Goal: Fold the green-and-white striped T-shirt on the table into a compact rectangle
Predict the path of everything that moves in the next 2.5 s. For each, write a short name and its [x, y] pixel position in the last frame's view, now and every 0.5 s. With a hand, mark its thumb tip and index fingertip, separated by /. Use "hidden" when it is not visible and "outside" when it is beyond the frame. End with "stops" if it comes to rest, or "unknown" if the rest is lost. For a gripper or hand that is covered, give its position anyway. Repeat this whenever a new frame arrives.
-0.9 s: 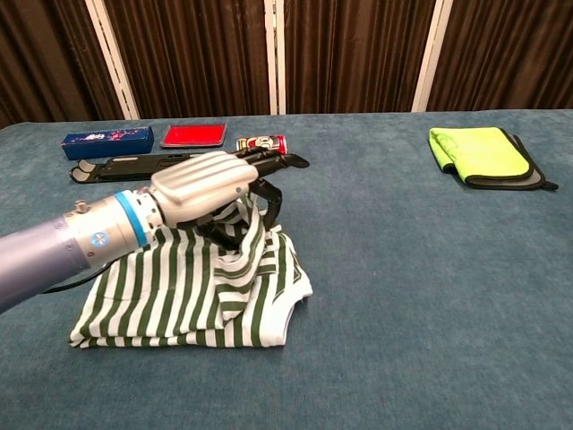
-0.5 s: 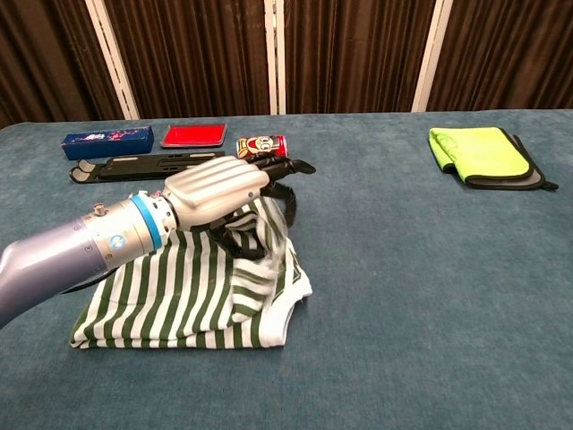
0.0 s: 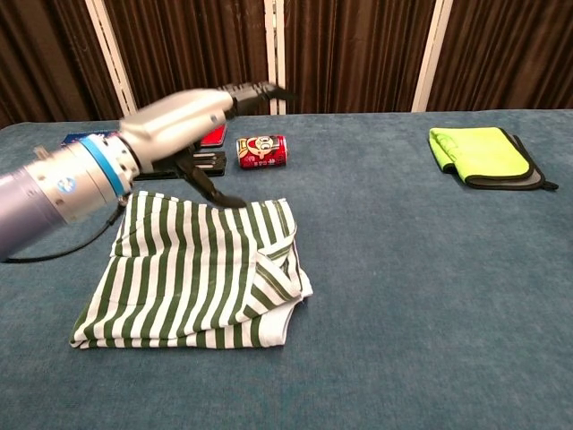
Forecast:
five-fingered robot hand: [244, 204]/[295, 97] [230, 232]/[284, 129] [259, 264]/[315, 163] [304, 291]/[362, 189] [252, 217]/[298, 99] outside

